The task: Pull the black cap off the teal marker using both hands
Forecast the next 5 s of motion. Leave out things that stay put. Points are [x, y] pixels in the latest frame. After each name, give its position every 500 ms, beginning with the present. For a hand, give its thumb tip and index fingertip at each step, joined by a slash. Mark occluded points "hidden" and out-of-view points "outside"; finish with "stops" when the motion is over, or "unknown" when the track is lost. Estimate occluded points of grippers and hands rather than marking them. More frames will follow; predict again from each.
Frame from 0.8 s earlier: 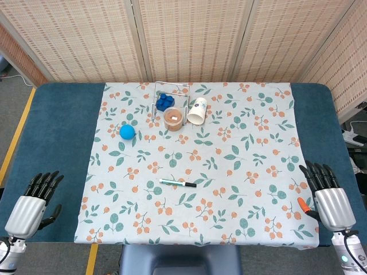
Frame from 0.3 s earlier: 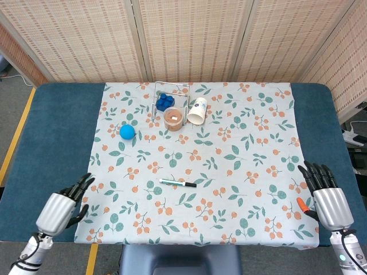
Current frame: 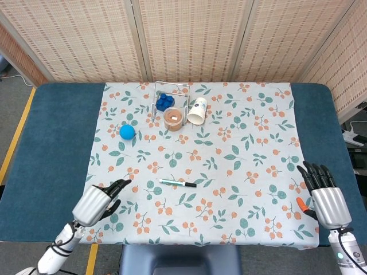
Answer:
teal marker: [175, 183] [175, 183] [175, 183] [175, 183] [174, 184] [172, 183] [173, 187] [174, 190] [173, 192] stops
black marker cap: [190, 185] [190, 185] [190, 185] [190, 185] [190, 185] [188, 182] [190, 187] [190, 191] [190, 193] stops
left robot hand: [119, 201]/[131, 181] [143, 194]/[155, 177] [162, 189]/[174, 176] [169, 187]/[179, 180] [168, 187]/[177, 179] [166, 186]/[175, 178] [168, 190]/[176, 182] [169, 193]/[176, 186] stops
right robot hand: [297, 198]/[297, 166] [298, 197]/[299, 165] [300, 196]/[301, 164] [301, 195]/[302, 163] [301, 196]/[302, 163] [298, 197]/[298, 165] [246, 198]/[242, 175] [202, 197]/[197, 182] [193, 197]/[190, 186] [191, 197]/[189, 188] [190, 198]/[189, 190]

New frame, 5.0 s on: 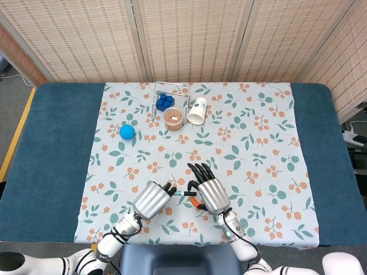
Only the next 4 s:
teal marker: [173, 193] [174, 194] [174, 194] [174, 194] [172, 192] [168, 189] [158, 186] [152, 188] [152, 194]
black marker cap: [190, 194] [192, 195] [191, 195] [191, 194] [193, 191] [199, 187] [194, 190] [189, 191] [189, 187]
left robot hand: [169, 196]/[176, 188] [170, 197]/[177, 190] [170, 197]/[177, 190] [170, 197]/[177, 190] [168, 195]/[175, 187] [164, 191]/[171, 184] [154, 188]/[161, 181] [148, 188]/[156, 178] [149, 189]/[159, 177]
right robot hand: [190, 198]/[189, 190] [190, 198]/[189, 191] [190, 198]/[189, 191] [190, 197]/[190, 191] [193, 194]/[193, 188] [199, 190]/[199, 184] [194, 194]/[194, 188] [190, 195]/[188, 181] [192, 191]/[186, 166]

